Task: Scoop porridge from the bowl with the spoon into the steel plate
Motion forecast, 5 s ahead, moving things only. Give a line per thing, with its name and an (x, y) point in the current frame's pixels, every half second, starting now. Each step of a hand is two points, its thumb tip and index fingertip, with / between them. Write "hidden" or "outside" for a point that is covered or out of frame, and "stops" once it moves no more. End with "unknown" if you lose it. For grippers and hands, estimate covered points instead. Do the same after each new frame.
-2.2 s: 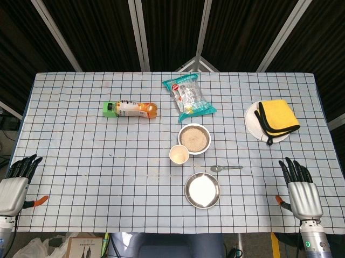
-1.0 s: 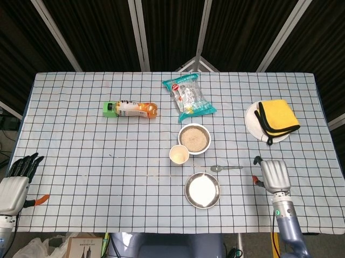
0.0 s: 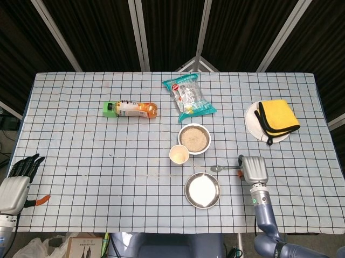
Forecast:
metal spoon: (225, 168) (225, 168) (225, 168) (225, 168) (228, 161) (233, 145) (219, 135) (213, 136) (208, 137) (206, 138) (205, 138)
right robot hand: (239, 170)/(240, 166) (240, 170)/(241, 166) (239, 170)/(240, 166) (240, 169)/(240, 166) (243, 163)/(244, 160) (250, 147)/(250, 144) (232, 134)/(231, 130) (219, 136)/(217, 131) (210, 138)/(208, 134) (211, 140)/(210, 135) (216, 139)/(216, 135)

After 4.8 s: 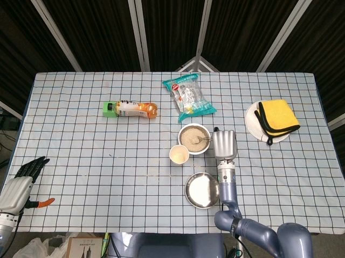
metal spoon: (206, 139) (203, 138) (200, 137) (197, 140) (194, 147) (194, 150) (192, 151) (190, 151) (192, 149) (195, 146) (206, 152)
right robot hand: (216, 139)/(216, 135) (217, 140)/(217, 136) (215, 139)/(216, 135) (213, 142)/(214, 138) (210, 147)/(210, 143) (206, 149)/(206, 145) (200, 149)/(198, 147) (195, 150)/(191, 148) (195, 148)/(192, 147) (201, 145)/(199, 144) (218, 150)/(218, 147)

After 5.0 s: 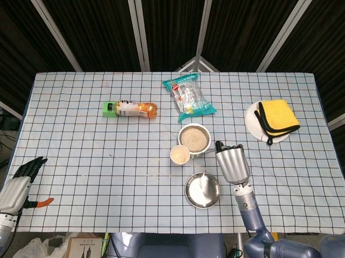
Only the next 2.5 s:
metal spoon: (206, 152) (213, 176) (211, 184) (216, 182) (215, 187) (215, 187)
right robot hand: (218, 150)/(218, 147) (228, 174)/(227, 170) (223, 182)/(223, 178) (228, 181)/(228, 177) (226, 183)/(223, 168) (238, 182)/(232, 160)

